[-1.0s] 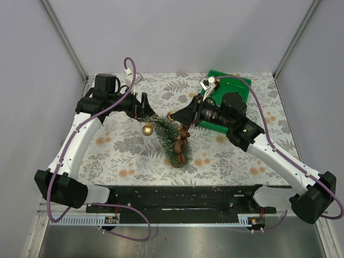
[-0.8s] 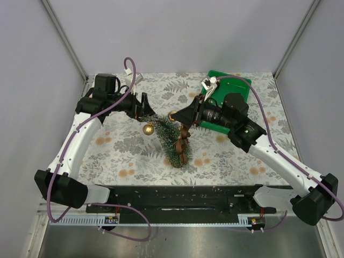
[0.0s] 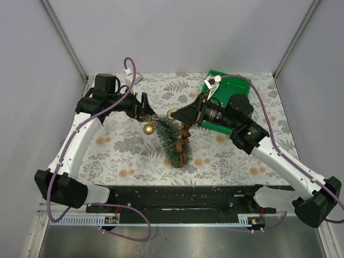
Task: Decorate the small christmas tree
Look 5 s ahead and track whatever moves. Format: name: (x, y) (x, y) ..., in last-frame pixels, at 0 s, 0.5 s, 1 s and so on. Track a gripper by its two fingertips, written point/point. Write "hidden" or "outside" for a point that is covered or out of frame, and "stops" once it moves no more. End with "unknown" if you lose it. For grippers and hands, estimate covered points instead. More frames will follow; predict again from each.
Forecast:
ribbed gold ornament: (172, 114) (171, 116) (170, 116) (169, 116) (170, 117) (169, 122) (173, 129) (176, 135) (175, 134) stops
robot's left gripper: (147, 111)/(158, 117) (147, 111)/(158, 117) (147, 111)/(158, 117) (149, 114)/(159, 120) (148, 114)/(158, 120) (147, 114)/(158, 119) (147, 114)/(158, 119) (147, 113)/(158, 119) (140, 109)/(152, 113) (133, 108)/(146, 111) (115, 109)/(132, 111)
robot's right gripper: (172, 114)/(174, 112) (171, 115)/(173, 113) (169, 116)/(172, 114) (168, 116)/(171, 114) (169, 117)/(171, 115) (169, 121)/(170, 119) (169, 125)/(172, 122) (169, 126)/(173, 121) (173, 114)/(180, 107) (176, 112)/(186, 104) (209, 97)/(227, 97)

